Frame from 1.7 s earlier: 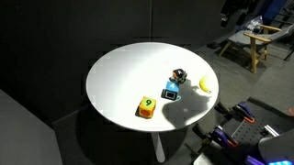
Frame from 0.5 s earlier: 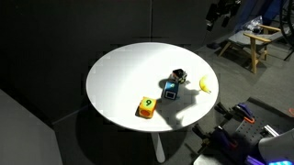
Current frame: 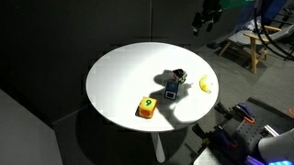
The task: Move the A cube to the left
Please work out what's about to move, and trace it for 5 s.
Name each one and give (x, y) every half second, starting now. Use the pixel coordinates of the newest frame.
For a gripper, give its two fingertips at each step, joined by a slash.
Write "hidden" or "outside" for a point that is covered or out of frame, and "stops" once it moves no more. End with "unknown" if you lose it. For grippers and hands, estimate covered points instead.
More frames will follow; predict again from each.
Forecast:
gripper: (208, 32)/(196, 36) (201, 36)/(189, 38) (201, 37)/(189, 39) (200, 43)/(188, 45) (195, 49)/(184, 52) (192, 57)/(182, 60) (190, 61)/(180, 65) (187, 64)/(178, 68) (187, 64)/(178, 68) (187, 67)/(178, 71) (185, 69)/(175, 73)

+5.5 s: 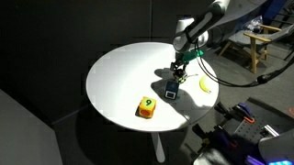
black multicolored A cube: (180, 76) (179, 75) (178, 74) (176, 69) (176, 66) (177, 66) (177, 66) (177, 65) stops
gripper: (184, 71)/(175, 75) (181, 72)/(175, 75) (178, 71)/(176, 73) (177, 66)/(175, 66) (177, 63)/(175, 64) (178, 63)/(176, 64) (178, 63)/(176, 64) (178, 63)/(176, 64) (178, 62)/(177, 63) stops

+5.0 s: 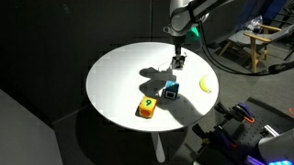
black multicolored A cube: (178, 63) (177, 63) (174, 64) (168, 66) (164, 69) (162, 73) (162, 74) (162, 74) (160, 77) (158, 81) (158, 82)
gripper: (178, 60)/(178, 61) (177, 60)/(177, 62) (173, 61)/(174, 63) (168, 63)/(169, 65) (164, 66)/(165, 68) (161, 70)/(162, 71) (161, 71)/(162, 73) (161, 71)/(162, 73) (161, 71)/(163, 74) (159, 68)/(164, 76) (159, 66)/(164, 74)

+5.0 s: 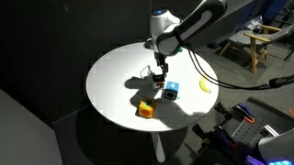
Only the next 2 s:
gripper: (159, 66)/(164, 74) (166, 62)/(167, 71) (174, 60)/(170, 68) (183, 56)/(174, 64) (190, 53)/(179, 60)

